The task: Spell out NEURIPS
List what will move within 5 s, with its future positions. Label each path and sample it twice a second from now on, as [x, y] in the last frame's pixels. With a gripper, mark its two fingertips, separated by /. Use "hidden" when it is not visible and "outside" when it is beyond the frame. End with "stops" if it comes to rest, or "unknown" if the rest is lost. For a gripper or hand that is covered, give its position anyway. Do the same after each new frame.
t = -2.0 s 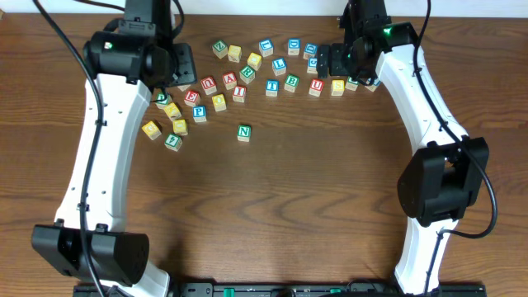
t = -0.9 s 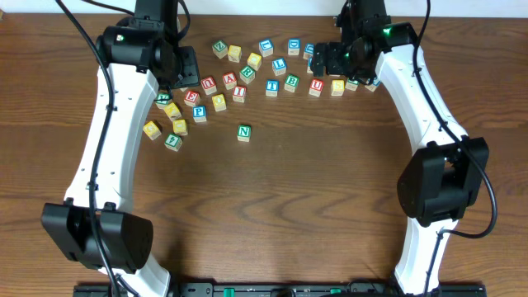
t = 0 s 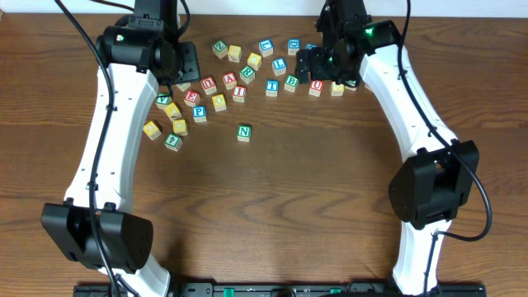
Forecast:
red E block: [191, 98] [191, 98] [191, 98] [191, 98] [191, 98] [191, 98] [191, 98] [191, 98] [191, 98] [201, 93] [223, 97]
robot's left gripper: [170, 70]/[194, 67] [178, 74]/[201, 71] [189, 92]/[209, 96] [190, 87]/[209, 93] [191, 91]/[209, 96] [185, 89]/[203, 94] [188, 97]/[206, 101] [192, 97]/[203, 99] [193, 97]/[202, 98] [190, 88]/[201, 89] [229, 97]/[238, 98]

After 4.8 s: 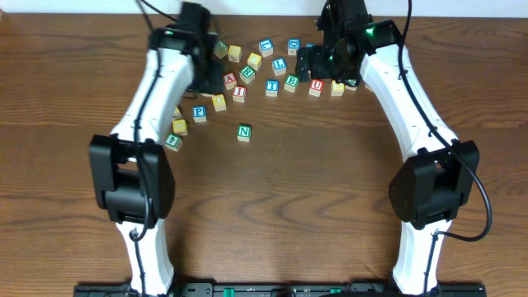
red E block: [207, 89] [247, 108] [254, 112] [258, 119] [261, 128] [258, 133] [258, 132] [257, 133] stops
robot's left gripper: [210, 87]/[219, 88] [247, 106]/[256, 107] [253, 109]/[263, 110] [263, 119]/[273, 120] [261, 127]/[270, 128] [258, 132]/[267, 133] [258, 131]/[267, 132] [255, 131]/[269, 132] [255, 133]/[267, 133] [254, 135]/[266, 134] [252, 136]/[268, 135]
robot's right gripper: [297, 72]/[335, 70] [297, 72]/[335, 70] [304, 75]/[342, 75] [379, 71]/[413, 87] [372, 72]/[407, 87] stops

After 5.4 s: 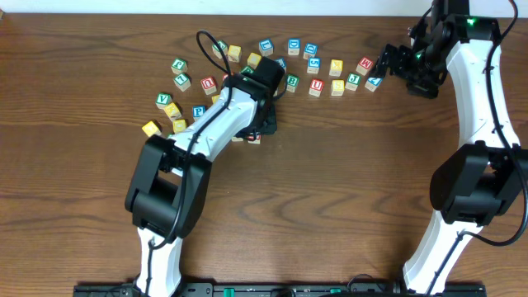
robot's left gripper: [252, 131]/[269, 129] [241, 103]/[259, 100] [189, 93]/[208, 89] [176, 92]/[198, 88] stops
robot's right gripper: [371, 74]/[406, 89] [368, 74]/[403, 89] [331, 79]/[368, 86] [319, 75]/[355, 78] [296, 72]/[331, 73] [300, 67]/[331, 70] [303, 68]/[326, 71] [300, 74]/[324, 77] [302, 74]/[327, 78] [302, 76]/[326, 79] [305, 85]/[322, 88]

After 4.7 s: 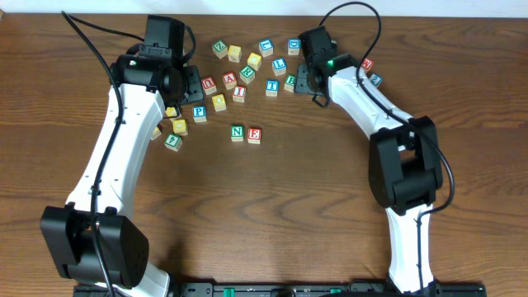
red U block: hidden hidden [315, 96] [305, 110] [285, 127] [275, 133] [273, 134] stops
robot's right gripper: [302, 83]/[324, 86] [310, 84]/[322, 86] [316, 89]/[322, 90] [305, 111]/[311, 112] [279, 130]/[286, 130] [267, 135]/[274, 134] [265, 140]/[278, 139] [264, 133]/[278, 132] [264, 132]/[279, 131] [267, 125]/[283, 124] [267, 122]/[283, 121]

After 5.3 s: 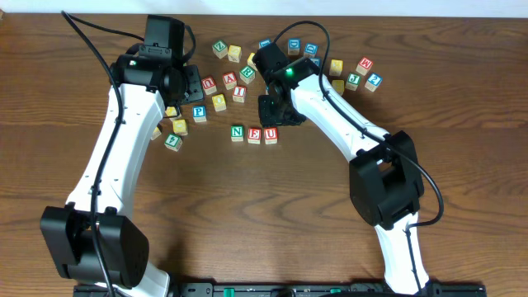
robot's left gripper: [176, 91]/[198, 88] [176, 91]/[198, 88] [176, 91]/[198, 88] [176, 90]/[198, 87] [176, 90]/[198, 86] [176, 89]/[198, 85] [176, 89]/[198, 85] [176, 89]/[198, 85] [177, 84]/[198, 80] [177, 83]/[198, 79] [169, 82]/[191, 79]
robot's right gripper: [267, 122]/[284, 121] [264, 116]/[282, 115] [268, 106]/[286, 105] [280, 98]/[298, 99] [282, 96]/[301, 97] [285, 87]/[305, 88] [286, 80]/[306, 80] [285, 73]/[305, 74] [284, 67]/[305, 69] stops

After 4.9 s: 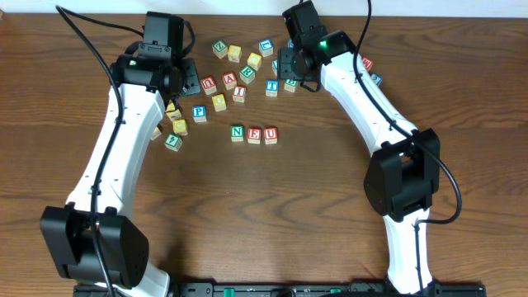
robot's left gripper: [170, 82]/[192, 79] [169, 81]/[191, 78] [169, 81]/[191, 78] [169, 80]/[191, 76] [172, 80]/[194, 76] [174, 90]/[195, 86] [186, 87]/[206, 83] [188, 85]/[208, 82] [179, 84]/[200, 81] [201, 54]/[221, 53] [250, 64]/[267, 70]
robot's right gripper: [283, 68]/[306, 69] [279, 70]/[302, 71] [278, 69]/[302, 70] [276, 72]/[299, 73] [294, 72]/[316, 75] [289, 74]/[311, 76] [286, 75]/[309, 77] [285, 74]/[308, 77] [284, 70]/[308, 72] [285, 66]/[310, 69] [310, 70]/[345, 76]

